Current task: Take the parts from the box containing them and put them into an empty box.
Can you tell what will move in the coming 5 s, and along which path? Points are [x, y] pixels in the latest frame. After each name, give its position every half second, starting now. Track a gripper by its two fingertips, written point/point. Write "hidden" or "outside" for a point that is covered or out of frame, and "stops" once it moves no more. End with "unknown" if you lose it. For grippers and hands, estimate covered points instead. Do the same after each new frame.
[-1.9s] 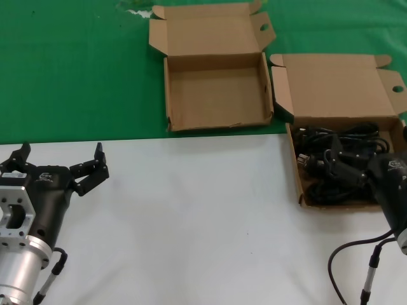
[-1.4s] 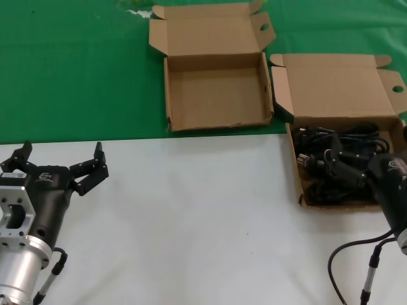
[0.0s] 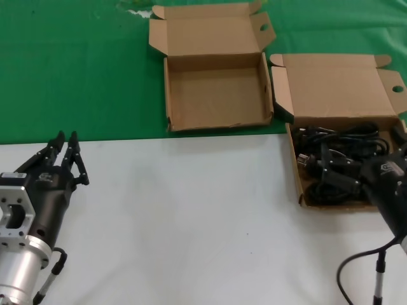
black bundled power cord: [348, 168] [348, 168] [348, 168] [348, 168] [348, 168] [348, 168] [348, 168] [348, 167] [348, 142] [347, 118] [347, 93]
robot's right gripper: [326, 146]/[392, 129] [324, 177]/[376, 131] [366, 190]/[392, 125] [384, 198]/[395, 133] [376, 191]/[385, 131] [368, 188]/[375, 139] [369, 184]/[372, 160] [368, 179]/[369, 169] [374, 165]/[374, 162] [381, 142]/[382, 138] [365, 108]/[366, 104]

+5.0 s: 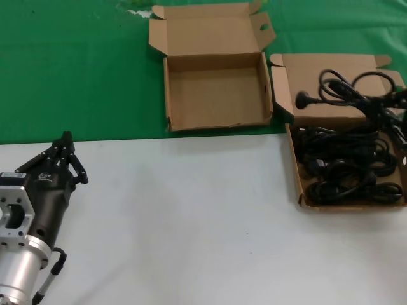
black bundled power cord: [347, 93] [298, 85] [249, 77] [215, 73] [207, 74] [210, 77] [219, 87] stops
robot's right gripper: [365, 108]/[366, 104] [305, 90]/[306, 86] [254, 84]/[254, 80] [224, 87]/[224, 84] [216, 87]/[216, 84] [220, 87]/[220, 84] [225, 88]/[225, 80] [235, 95]/[237, 70] [250, 96]/[257, 53] [265, 99]/[280, 40] [265, 104]/[289, 44]

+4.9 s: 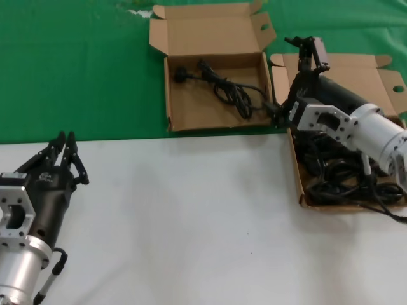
robot's left gripper: [64, 133]/[71, 133] [57, 134]/[77, 134] [41, 137]/[90, 138] [31, 141]/[97, 142] [28, 142]/[99, 144] stops
robot's right gripper: [265, 102]/[286, 42] [269, 109]/[305, 55] [280, 117]/[330, 71] [298, 124]/[358, 91] [322, 132]/[388, 115] [338, 138]/[406, 129] stops

